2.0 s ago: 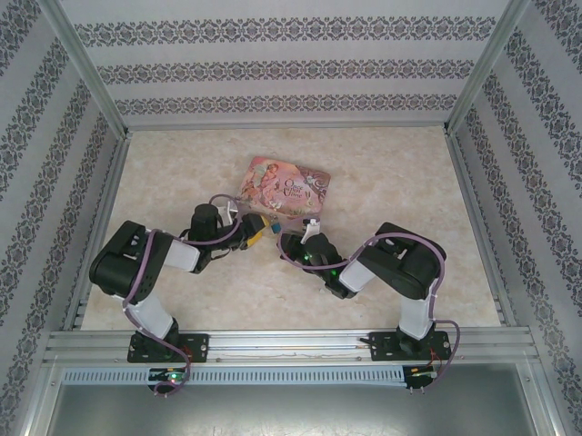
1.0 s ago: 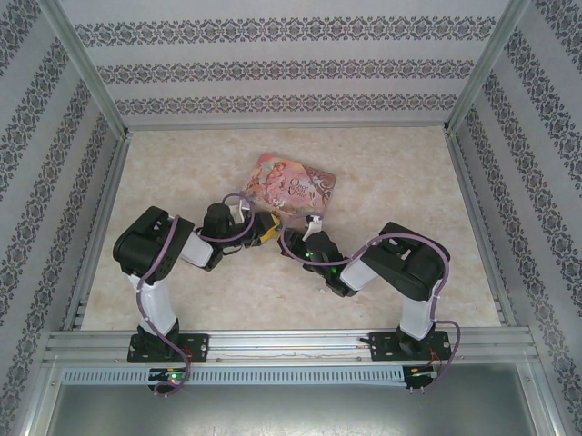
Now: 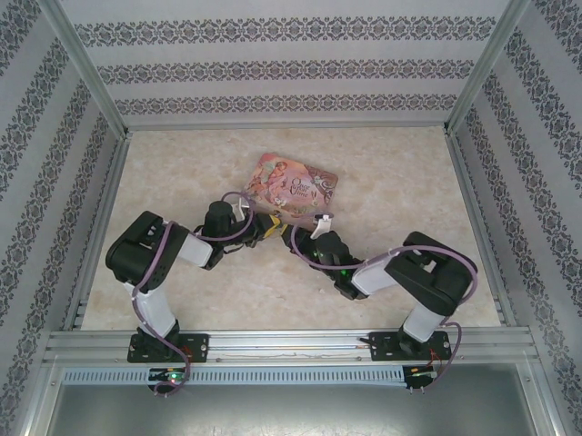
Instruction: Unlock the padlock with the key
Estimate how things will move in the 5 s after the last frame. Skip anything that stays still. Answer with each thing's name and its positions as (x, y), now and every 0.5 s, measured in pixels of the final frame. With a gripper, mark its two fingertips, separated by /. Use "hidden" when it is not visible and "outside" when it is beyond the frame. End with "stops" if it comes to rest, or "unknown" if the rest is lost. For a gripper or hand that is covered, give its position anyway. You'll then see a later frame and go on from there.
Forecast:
pink illustrated tin box: (291, 190) (286, 193) (283, 195) (280, 198) stops
small blue padlock: (279, 223) (271, 223) hidden hidden hidden hidden hidden hidden hidden hidden (264, 228)
small silver key: (283, 229) (274, 231) hidden hidden hidden hidden hidden hidden hidden hidden (267, 235)
robot's left gripper: (277, 223)/(277, 222) (269, 224)/(270, 223) (267, 229)/(268, 228) (264, 228)/(265, 227) stops
robot's right gripper: (284, 227)/(289, 228) (285, 230)/(298, 223) (291, 242)/(304, 221) (276, 248)/(283, 226) (272, 242)/(275, 229) (269, 240)/(272, 231) (267, 238)/(269, 232) (266, 235)/(266, 234) stops

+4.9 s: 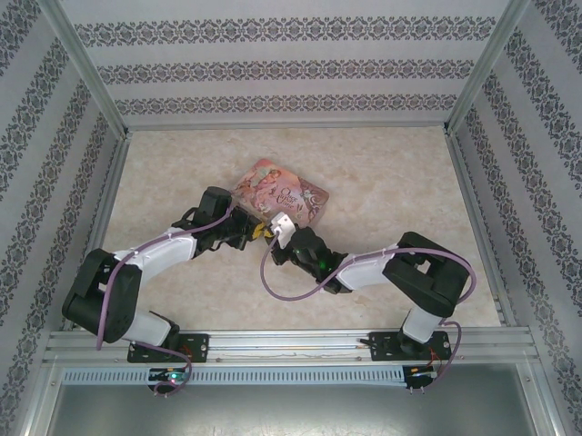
pink illustrated tin box: (278, 198) (280, 198) (280, 198) (281, 198) (284, 199) (288, 201) (293, 201) stops
small blue padlock: (264, 228) (265, 229) (266, 229) (268, 231) (273, 233) (285, 235) (294, 238) (293, 237) (291, 235) stops
small silver key: (266, 234) (268, 236) (269, 237) (271, 239) (276, 243) (289, 244) (298, 247) (294, 245) (288, 242) (283, 240) (283, 240)
robot's left gripper: (262, 228)/(263, 227) (264, 229)/(264, 229) (264, 231)/(264, 230) (265, 236)/(268, 228) (261, 238)/(269, 223) (249, 228)/(261, 212) (234, 207)/(255, 197) (227, 207)/(247, 197) (221, 208)/(243, 198) (212, 205)/(236, 194) (209, 198)/(235, 189)
robot's right gripper: (268, 230)/(268, 230) (270, 232)/(270, 232) (270, 234)/(270, 234) (274, 240)/(274, 240) (278, 243)/(278, 243) (290, 244)/(290, 244) (300, 247)/(300, 247) (301, 247)/(301, 247) (303, 245)/(308, 246) (306, 239)/(316, 240) (308, 233)/(335, 230)

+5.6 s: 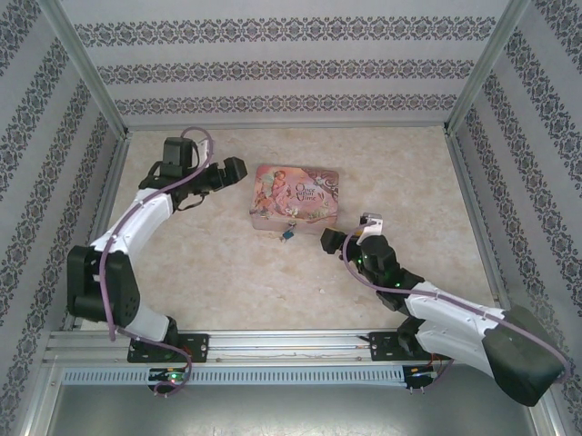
robot's left gripper: (222, 181)/(245, 171) (240, 188)/(258, 177) (250, 193)/(266, 182) (254, 204)/(267, 196) (252, 213)/(264, 205) (251, 217)/(263, 208) (251, 217)/(263, 208) (244, 214)/(258, 205) (219, 204)/(238, 199) (223, 190)/(241, 186) (257, 188)/(273, 186)
robot's right gripper: (328, 228)/(354, 232) (324, 238)/(349, 244) (305, 233)/(328, 239) (305, 224)/(327, 233) (308, 217)/(329, 226) (307, 210)/(327, 218) (306, 209)/(327, 217) (313, 210)/(334, 216) (326, 219)/(348, 226) (328, 220)/(349, 225) (323, 221)/(343, 225)

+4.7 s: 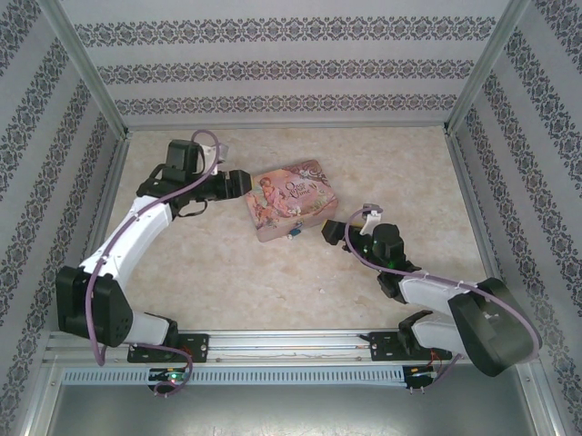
robot's left gripper: (235, 187)/(252, 184) (265, 189)/(279, 187) (270, 199)/(284, 196) stops
robot's right gripper: (326, 221)/(346, 224) (323, 222)/(342, 225) (317, 225)/(336, 228) (311, 225)/(330, 228) (300, 228)/(318, 229) (292, 226)/(307, 226) (288, 228)/(301, 226) (287, 229)/(298, 226) (289, 228)/(297, 226) (293, 230)/(296, 229) (295, 230)/(296, 230)

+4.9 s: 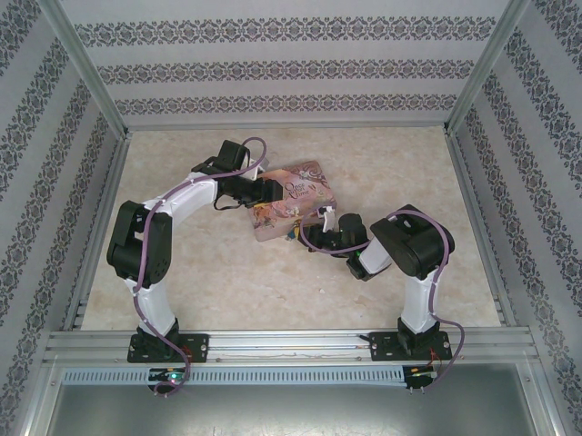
small blue padlock: (293, 233) (294, 234) (296, 233) (299, 230) (302, 223) (306, 217) (312, 213) (322, 211) (325, 229) (325, 245) (319, 256)
small silver key: (288, 239) (290, 240) (292, 239) (293, 236) (299, 231) (305, 225) (313, 219) (323, 218) (324, 235) (324, 251) (319, 264)
robot's left gripper: (270, 203)/(283, 199) (270, 203)/(283, 199) (271, 203)/(283, 200) (271, 203)/(284, 199) (271, 203)/(284, 200) (271, 203)/(284, 200) (271, 203)/(284, 200) (263, 197)/(278, 195) (219, 183)/(248, 187) (193, 186)/(227, 197) (189, 186)/(223, 198)
robot's right gripper: (295, 229)/(296, 229) (297, 230)/(297, 230) (300, 229)/(300, 229) (303, 225)/(303, 225) (306, 221)/(306, 221) (312, 212)/(312, 212) (321, 209)/(321, 209) (330, 203)/(330, 203) (332, 207)/(332, 207) (327, 239)/(327, 239) (317, 259)/(317, 259)

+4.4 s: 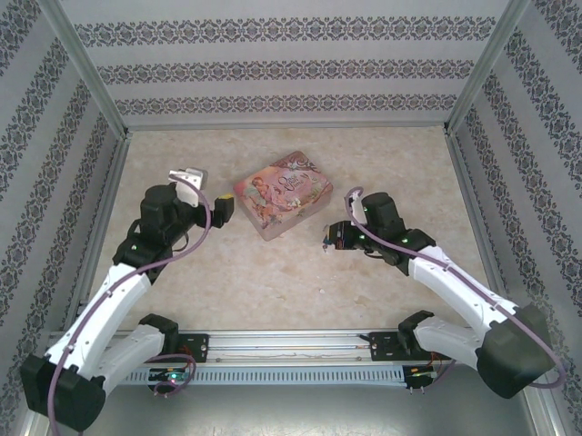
small blue padlock: (326, 243) (320, 254) (314, 266) stops
small silver key: (326, 249) (320, 262) (314, 274) stops
robot's left gripper: (196, 185)/(229, 196) (189, 186)/(224, 198) (187, 185)/(222, 197) (187, 186)/(222, 198) (188, 185)/(223, 197) (185, 185)/(220, 196) (169, 190)/(206, 193) (166, 194)/(202, 196) (163, 203)/(197, 202) (157, 210)/(191, 207) (157, 210)/(190, 205)
robot's right gripper: (329, 233)/(329, 233) (319, 257)/(319, 257) (313, 262)/(313, 262) (310, 260)/(314, 260) (316, 249)/(324, 250) (340, 221)/(355, 221) (372, 211)/(400, 213) (386, 214)/(419, 217) (384, 206)/(416, 209) (380, 204)/(411, 206) (381, 197)/(412, 200)

